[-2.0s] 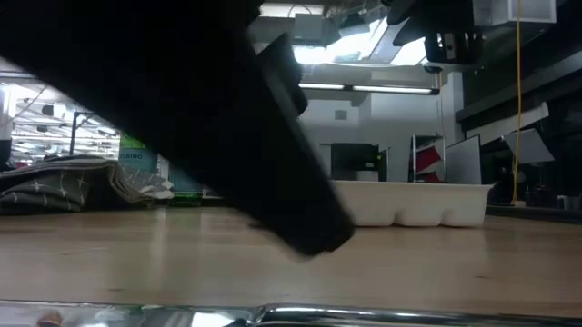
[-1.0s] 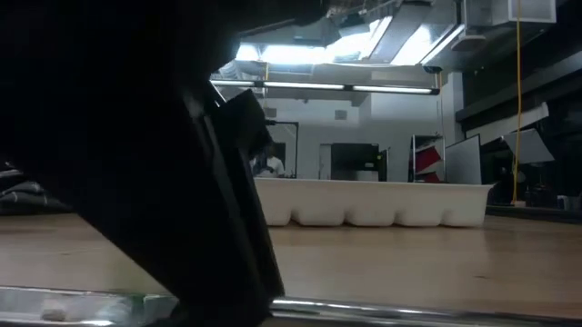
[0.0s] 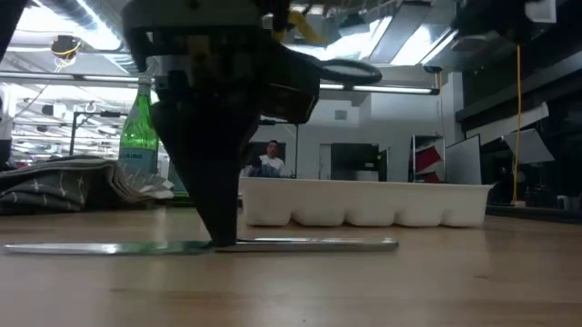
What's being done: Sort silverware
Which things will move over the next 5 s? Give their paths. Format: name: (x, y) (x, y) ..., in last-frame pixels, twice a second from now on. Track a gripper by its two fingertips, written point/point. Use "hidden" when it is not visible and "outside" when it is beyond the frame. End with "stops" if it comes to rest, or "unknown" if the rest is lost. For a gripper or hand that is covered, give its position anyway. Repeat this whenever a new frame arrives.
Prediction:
silver table knife: (201, 246) (182, 242) (169, 239) (165, 237) (169, 236) (192, 235) (218, 234) (218, 234) (218, 234) (215, 233) (213, 232)
robot's left gripper: (228, 255)/(228, 255) (222, 253)/(224, 251) (193, 243)/(195, 243) (196, 248)/(197, 249) (203, 245)/(203, 245) (207, 235)/(207, 235) (229, 204)/(229, 204) (242, 202)/(242, 202) (230, 221)/(228, 223) (221, 244)/(219, 246) (228, 240)/(228, 241)
robot's right gripper: (450, 26)/(452, 35) (439, 59)/(441, 72) stops

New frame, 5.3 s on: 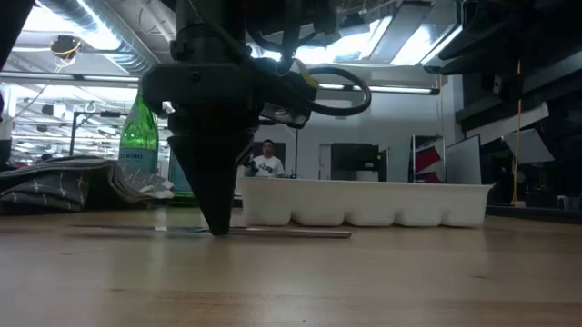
silver table knife: (211, 231) (254, 189) (296, 148) (323, 137) (343, 132) (352, 143) (350, 172) hidden hidden hidden hidden
robot's left gripper: (225, 228)/(225, 229) (224, 220)/(223, 220) (301, 148)/(301, 146) (332, 123)/(333, 122) (337, 134)/(335, 135) (341, 142)/(337, 144) (340, 175)/(335, 177) (349, 182)/(341, 186) (347, 168)/(339, 174) (335, 133)/(333, 135) (312, 116)/(313, 114)
robot's right gripper: (439, 59)/(440, 72) (439, 59)/(440, 72) (439, 58)/(440, 72) (439, 59)/(440, 72) (439, 59)/(440, 72) (438, 59)/(439, 72) (435, 54)/(437, 68) (432, 46)/(434, 60) (434, 25)/(435, 41) outside outside

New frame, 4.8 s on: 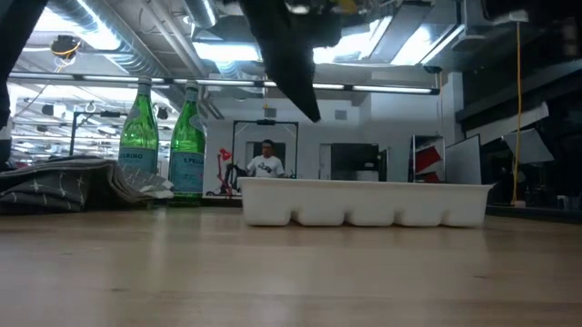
robot's left gripper: (317, 120)/(317, 120) (313, 101)/(315, 98) (314, 91)/(315, 88) (313, 92)/(313, 88) (313, 91)/(313, 88) (313, 91)/(313, 88) (313, 92)/(313, 89) (313, 92)/(313, 89) (303, 97)/(302, 94) (294, 98)/(293, 95) (268, 57)/(266, 52)

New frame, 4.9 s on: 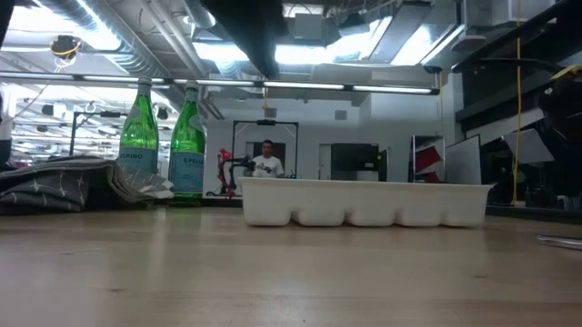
silver table knife: (566, 243) (576, 243) (576, 243) (576, 243) (576, 243) (575, 243) (575, 243) (575, 243) (575, 243) (563, 240) (494, 164)
robot's left gripper: (276, 75)/(274, 71) outside (178, 32)/(175, 27) (175, 68)/(173, 63) (178, 61)/(175, 56) stops
robot's right gripper: outside outside outside outside outside outside outside outside outside outside (526, 168)/(530, 177)

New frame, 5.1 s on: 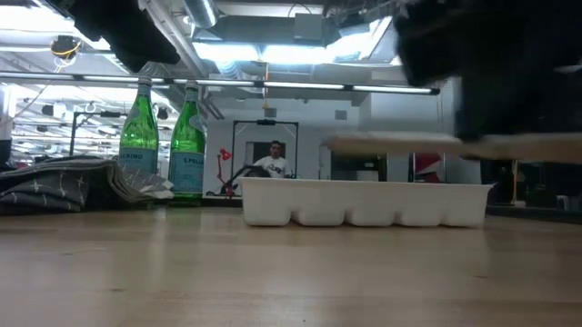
silver table knife: (477, 145) (426, 151) (395, 111) (358, 90) (334, 101) (341, 116) (331, 167) (325, 175) hidden hidden hidden
robot's left gripper: (179, 59)/(177, 54) (179, 59)/(177, 54) (183, 61)/(182, 55) (189, 64)/(189, 58) (190, 65)/(190, 59) (191, 66)/(192, 60) (192, 67)/(193, 61) (192, 67)/(193, 61) (173, 26)/(172, 21) (133, 30)/(130, 25) (141, 53)/(139, 48)
robot's right gripper: (469, 143)/(473, 153) (367, 125)/(367, 133) (360, 81)/(357, 90) (351, 81)/(348, 86) (340, 107)/(335, 106) (338, 115)/(333, 113) (330, 158)/(326, 157) (322, 164)/(318, 162) (322, 144)/(320, 142) (356, 68)/(357, 71) (507, 32)/(511, 34)

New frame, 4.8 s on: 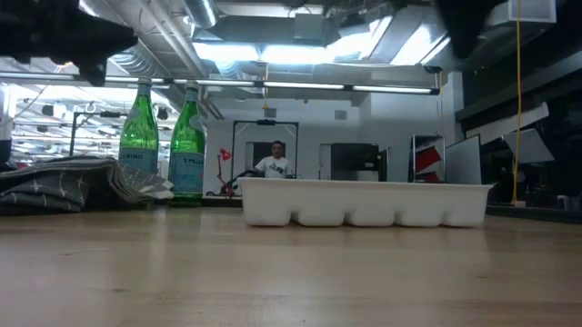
silver table knife: hidden hidden hidden hidden hidden hidden hidden hidden hidden (538, 247) (480, 239)
robot's left gripper: (136, 38)/(133, 33) (144, 68)/(141, 64) stops
robot's right gripper: (459, 58)/(462, 59) outside outside outside outside outside outside outside outside outside (479, 244)/(478, 242)

